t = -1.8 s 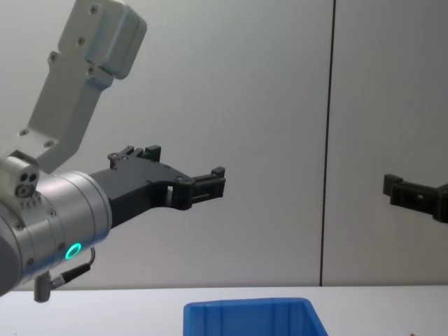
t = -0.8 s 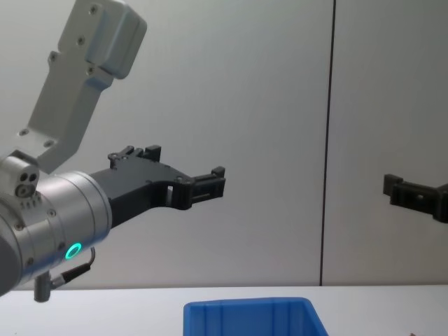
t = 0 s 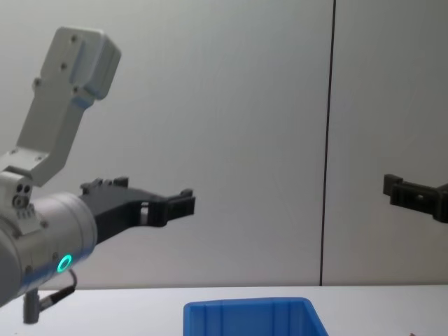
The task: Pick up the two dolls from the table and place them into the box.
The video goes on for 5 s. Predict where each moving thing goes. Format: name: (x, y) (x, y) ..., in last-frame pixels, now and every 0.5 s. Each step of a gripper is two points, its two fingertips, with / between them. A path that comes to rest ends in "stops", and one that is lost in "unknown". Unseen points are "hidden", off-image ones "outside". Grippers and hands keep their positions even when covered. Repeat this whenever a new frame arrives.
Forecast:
blue toy figure: hidden hidden hidden hidden hidden hidden hidden hidden hidden (98, 324) (140, 291)
robot's left gripper: (125, 182)/(186, 195) (97, 236)/(157, 246) (80, 288)/(138, 296) outside outside outside outside outside outside (82, 320)/(102, 327) (125, 277)/(140, 283)

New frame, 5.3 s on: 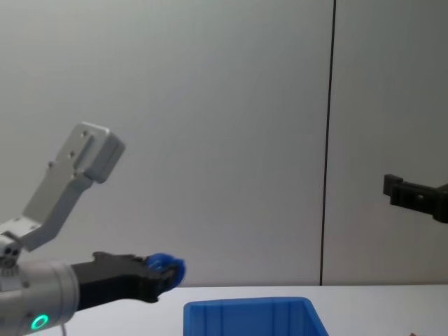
blue toy figure: (165, 270) (216, 265) hidden hidden hidden hidden hidden hidden hidden hidden hidden
robot's left gripper: (159, 262)/(173, 268) (205, 253)/(232, 266) (202, 245)/(246, 265) (166, 230)/(211, 248) (140, 220)/(188, 239) (132, 217)/(180, 236) stops
robot's right gripper: (386, 190)/(447, 179) (386, 190)/(447, 179) (386, 190)/(447, 179) (386, 190)/(447, 179) (386, 190)/(447, 179) (405, 201)/outside (433, 241)/outside outside outside outside outside

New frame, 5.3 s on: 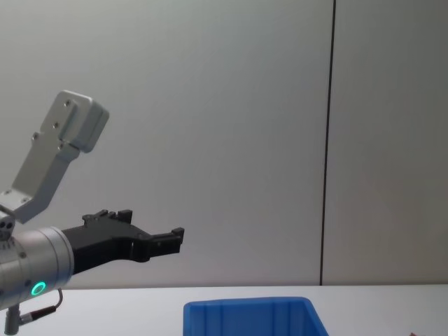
robot's right gripper: outside outside outside outside outside (398, 281)/(418, 272) (322, 274)/(345, 260) (248, 295)/(290, 263) (260, 293)/(308, 263) (311, 299)/(363, 275) (365, 323)/(423, 303)

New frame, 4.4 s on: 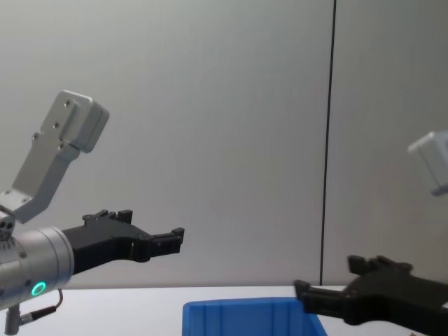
brown toy lion: (413, 335) hidden (413, 335) (413, 335) (413, 335) (413, 335) (403, 335) (414, 326) (395, 275) hidden hidden
robot's right gripper: (300, 296)/(350, 271) (354, 317)/(411, 296) outside outside outside outside outside outside (385, 303)/(402, 300) (333, 277)/(349, 272) (249, 277)/(283, 262)

